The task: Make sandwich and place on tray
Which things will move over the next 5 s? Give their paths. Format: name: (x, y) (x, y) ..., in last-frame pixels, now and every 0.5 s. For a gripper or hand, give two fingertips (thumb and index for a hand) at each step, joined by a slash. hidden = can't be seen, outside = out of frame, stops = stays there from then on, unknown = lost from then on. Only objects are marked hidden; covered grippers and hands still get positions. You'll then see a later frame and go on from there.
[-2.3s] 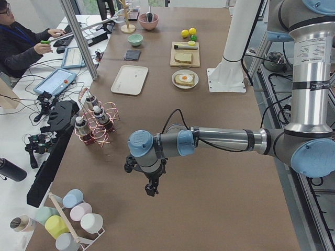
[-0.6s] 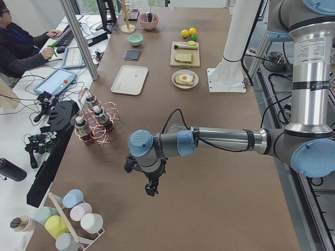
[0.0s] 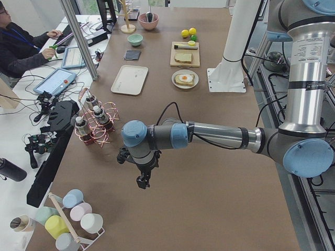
hand on the right: (58, 35)/(62, 33) (58, 35)/(62, 33) (58, 35)/(62, 33) (58, 35)/(62, 33) (58, 35)/(62, 33) (58, 35)/(62, 33) (58, 35)/(62, 33) (52, 33)/(56, 31) (34, 27)/(37, 24) (24, 21)/(26, 18) (16, 16)/(16, 13)
robot's left gripper: (148, 185)/(157, 167) (138, 165)/(148, 149) (125, 146)/(138, 133) (130, 123)/(140, 111) (145, 103)/(151, 91) (159, 88)/(163, 77) (161, 85)/(166, 74) (161, 84)/(166, 73) stops
robot's right gripper: (171, 4)/outside (171, 4)/outside (169, 3)/outside (166, 4)/outside (162, 17)/(162, 13) (166, 35)/(166, 31) (175, 49)/(176, 45) (180, 54)/(181, 51) (181, 56)/(181, 54) (181, 55)/(181, 55) (179, 52)/(179, 51)

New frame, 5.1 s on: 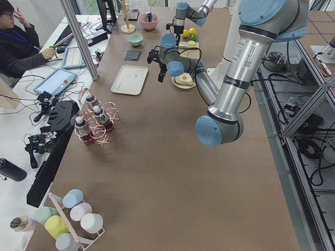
plain bread slice: (180, 52) (178, 53) (181, 65) (184, 77) (184, 77) (184, 77) (184, 77) (184, 77) (184, 77) hidden hidden
robot's left gripper: (161, 82)/(166, 71) (161, 81)/(166, 71) (161, 80)/(166, 69) (161, 80)/(166, 69) (161, 81)/(166, 70) (161, 81)/(166, 70) (161, 80)/(166, 70) (165, 81)/(170, 70) (172, 81)/(175, 70) (173, 83)/(176, 72) (174, 87)/(176, 76)
robot's right gripper: (177, 51)/(178, 50) (176, 54)/(176, 54) (181, 64)/(181, 63) (181, 70)/(182, 70) (182, 71)/(182, 71) (182, 71)/(182, 71) (181, 71)/(181, 67) (171, 59)/(172, 54) (159, 40)/(160, 34) (156, 18)/(156, 12) (159, 6)/(158, 1)

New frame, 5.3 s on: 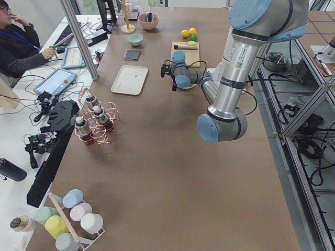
round white plate: (185, 79) (185, 79) (185, 79) (185, 79) (180, 77) (172, 75) (164, 72) (153, 73) (139, 75) (129, 76) (129, 77)
robot's left gripper: (175, 90)/(177, 80) (178, 90)/(180, 81) (182, 90)/(183, 84) (183, 90)/(184, 86) (184, 88)/(184, 88) (180, 85)/(181, 85) (166, 82)/(166, 82) (142, 82)/(142, 82) (129, 85)/(129, 84) stops

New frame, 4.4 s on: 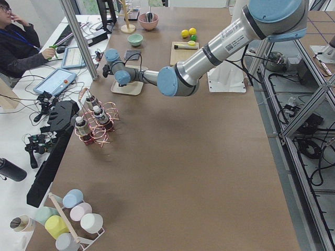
hand on the right: (12, 18)/(9, 14) (12, 18)/(9, 14) (12, 18)/(9, 14) (15, 16)/(13, 10) (17, 14)/(15, 8) (15, 14)/(12, 9) (13, 15)/(9, 11) (12, 18)/(8, 13) (11, 20)/(6, 15) stops
robot's left gripper: (126, 85)/(126, 85) (127, 85)/(127, 85) (127, 86)/(128, 81) (127, 87)/(130, 77) (136, 91)/(139, 79) (135, 109)/(140, 96) (127, 148)/(137, 134) (145, 190)/(154, 172) (148, 197)/(155, 178) stops

